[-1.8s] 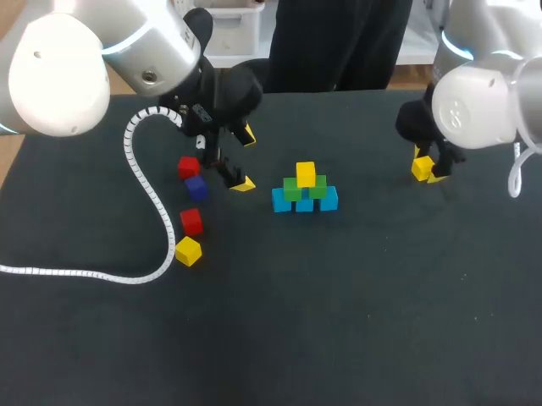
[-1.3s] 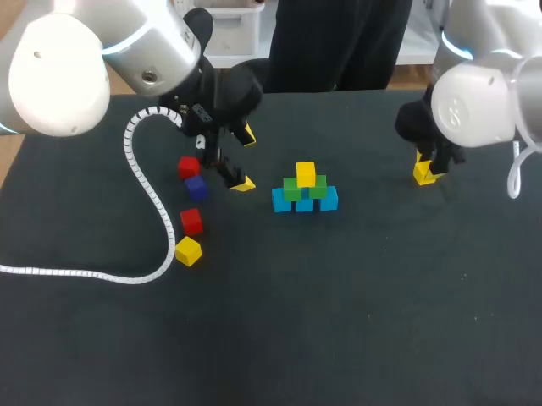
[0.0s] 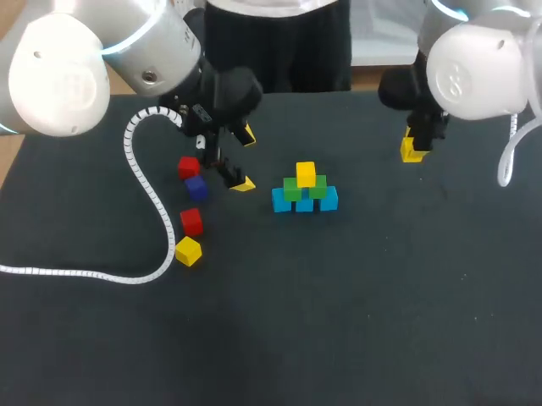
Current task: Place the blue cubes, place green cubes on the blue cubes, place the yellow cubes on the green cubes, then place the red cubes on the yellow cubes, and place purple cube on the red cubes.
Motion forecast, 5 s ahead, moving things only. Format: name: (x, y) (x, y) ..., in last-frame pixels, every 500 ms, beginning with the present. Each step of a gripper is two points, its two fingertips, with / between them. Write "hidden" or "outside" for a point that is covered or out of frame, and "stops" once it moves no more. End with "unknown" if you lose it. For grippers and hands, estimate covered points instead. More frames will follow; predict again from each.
yellow cube: (412, 150) (399, 150) (386, 151) (374, 154) (363, 159) (353, 164) (346, 171) (338, 175) (332, 177) stops
robot's right gripper: (416, 155)/(412, 142) (399, 157)/(396, 145) (383, 157)/(379, 144) (381, 156)/(378, 144) (376, 159)/(373, 146) (359, 165)/(355, 152) (349, 177)/(346, 164) (341, 180)/(338, 167) (334, 183)/(332, 170) stops

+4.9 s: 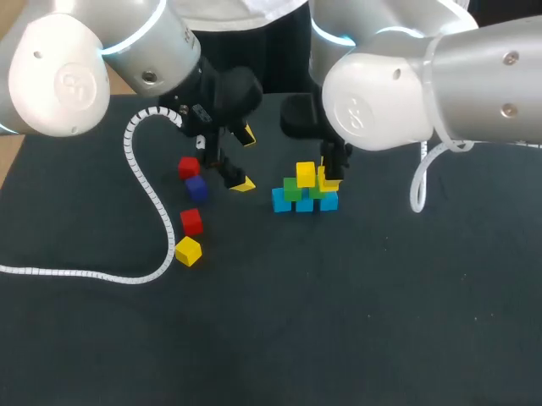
robot's right gripper: (331, 184)/(329, 171) (332, 183)/(329, 170) (330, 182)/(328, 169) (330, 182)/(327, 170) (329, 178)/(326, 166) (327, 176)/(324, 164) (327, 177)/(325, 165) (328, 183)/(321, 154) (331, 174)/(323, 137) (365, 167)/(358, 129) (393, 166)/(388, 126)

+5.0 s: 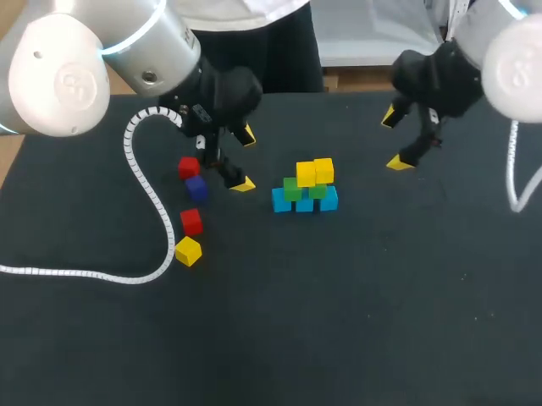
robot's left gripper: (249, 143)/(248, 186) (249, 143)/(248, 186) (249, 143)/(248, 186) (249, 143)/(248, 186) (249, 143)/(248, 186) (249, 143)/(248, 186) (242, 162)/(243, 204) (214, 196)/(208, 242) (216, 220)/(198, 264) (208, 237)/(190, 282) (197, 247)/(179, 293)
robot's right gripper: (393, 166)/(388, 126) (408, 172)/(402, 132) (411, 174)/(403, 135) stops

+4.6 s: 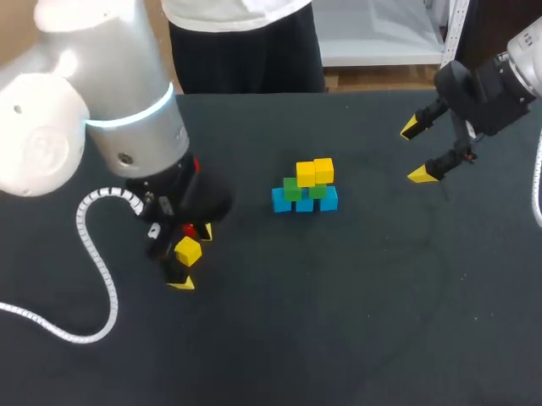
robot's left gripper: (205, 240)/(188, 285) (197, 247)/(178, 293) (208, 241)/(185, 282) (210, 247)/(188, 286) (206, 251)/(185, 290) (205, 243)/(185, 282) (208, 233)/(186, 269) (201, 242)/(180, 278) (199, 242)/(180, 279) (199, 242)/(181, 279) (191, 250)/(182, 272)

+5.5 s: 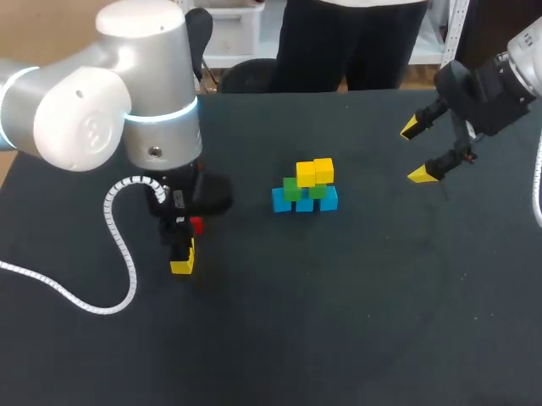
yellow cube: (183, 260) (197, 234) (218, 215) (235, 207) (241, 210) (247, 212) (252, 228) (253, 241) (256, 244) stops
robot's left gripper: (187, 254)/(184, 266) (197, 228)/(197, 240) (217, 204)/(220, 216) (241, 192)/(243, 205) (243, 190)/(245, 202) (250, 193)/(253, 206) (254, 218)/(257, 231) (256, 232)/(259, 244) (257, 237)/(260, 249) (257, 237)/(261, 253) (252, 226)/(258, 260)

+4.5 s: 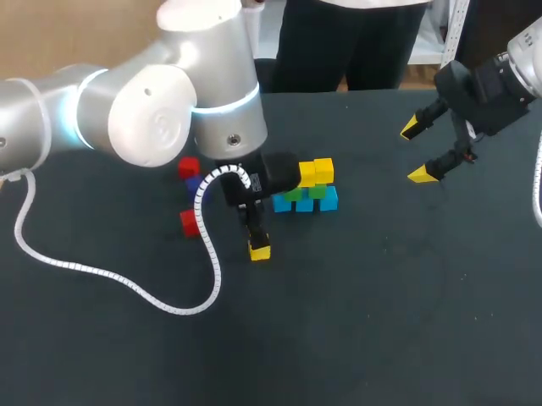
yellow cube: (259, 247) (259, 247) (259, 247) (259, 247) (259, 247) (257, 243) (255, 234) (254, 222) (255, 202) (258, 189) (264, 182)
robot's left gripper: (257, 237)/(261, 253) (252, 226)/(258, 260) (254, 227)/(258, 263) (254, 227)/(258, 262) (255, 227)/(259, 260) (254, 239)/(256, 254) (252, 239)/(254, 250) (250, 222)/(252, 234) (252, 199)/(254, 212) (253, 187)/(255, 200) (263, 178)/(265, 190)

